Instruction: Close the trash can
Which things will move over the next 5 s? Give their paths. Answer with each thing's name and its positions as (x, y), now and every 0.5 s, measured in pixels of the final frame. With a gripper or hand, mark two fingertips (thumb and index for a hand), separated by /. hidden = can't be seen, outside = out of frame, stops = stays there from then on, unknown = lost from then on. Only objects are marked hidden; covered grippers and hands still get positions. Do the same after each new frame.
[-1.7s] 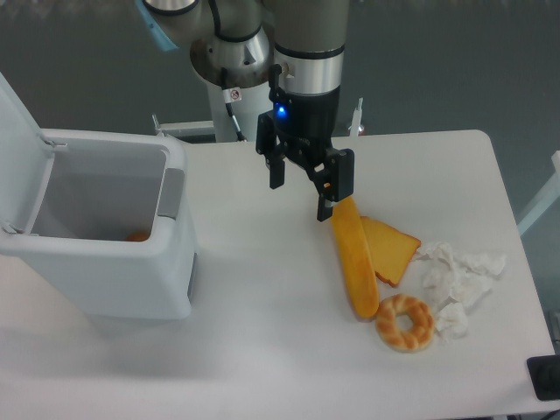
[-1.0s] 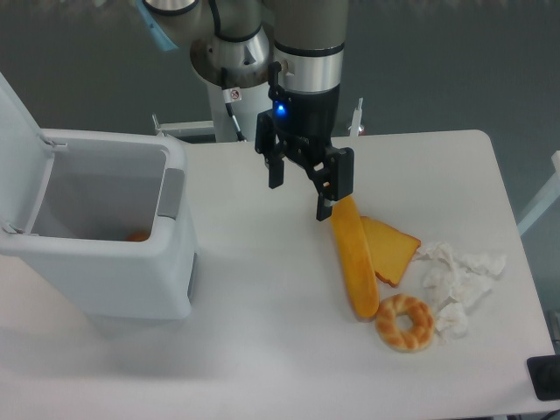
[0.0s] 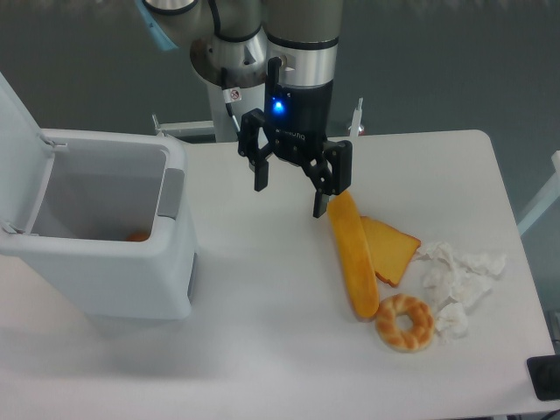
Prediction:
gripper: (317, 212)/(262, 189) (314, 204)/(254, 184) (276, 209)/(215, 189) (216, 214)/(151, 189) (197, 196)/(124, 176) (153, 162)/(76, 133) (90, 129)/(9, 85) (25, 103)/outside outside outside outside

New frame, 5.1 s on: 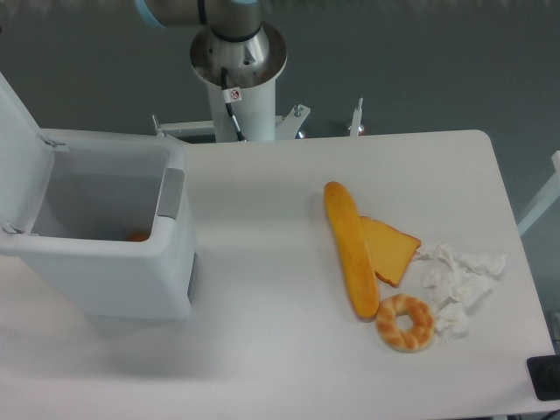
white trash can lid: (16, 157) (16, 157) (16, 157) (16, 157) (16, 156) (21, 154) (28, 153) (45, 160) (59, 169) (64, 174) (70, 179)
gripper: outside outside outside outside outside outside outside (0, 143)/outside (41, 157)/outside (61, 166)/outside (83, 175)/(23, 131)

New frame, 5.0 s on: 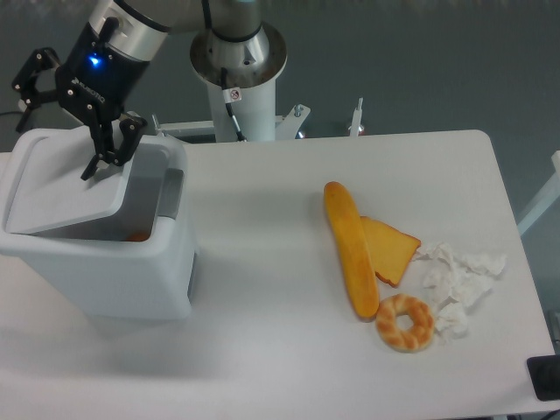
white trash can lid: (70, 179) (73, 181) (76, 183) (79, 184) (82, 186) (84, 186) stops
gripper: (83, 175)/(23, 131) (97, 180)/(38, 138) (105, 184)/(48, 144) (108, 186)/(52, 146) (112, 186)/(56, 148) (114, 186)/(57, 147) (122, 186)/(65, 149) (128, 188)/(70, 151) (131, 189)/(73, 152) stops

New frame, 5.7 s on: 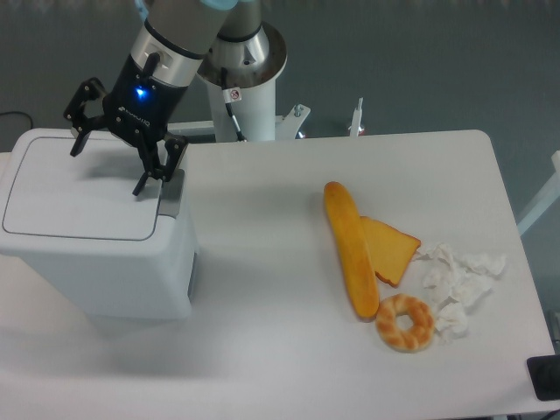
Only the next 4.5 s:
white trash can lid: (86, 188) (86, 188) (86, 188) (86, 188) (86, 188) (86, 188) (86, 188) (56, 171) (17, 154) (14, 161)
human hand: outside outside outside outside outside (120, 409)/(135, 396) (117, 310)/(144, 265) (105, 270)/(139, 197) (91, 269)/(114, 217) (80, 268)/(90, 232)
gripper: (134, 190)/(77, 154) (134, 190)/(78, 154) (135, 189)/(78, 154) (149, 187)/(90, 152) (176, 183)/(113, 150) (243, 177)/(181, 149) (329, 168)/(271, 148) (399, 129)/(348, 108) (413, 107)/(374, 80) (412, 103)/(373, 77)

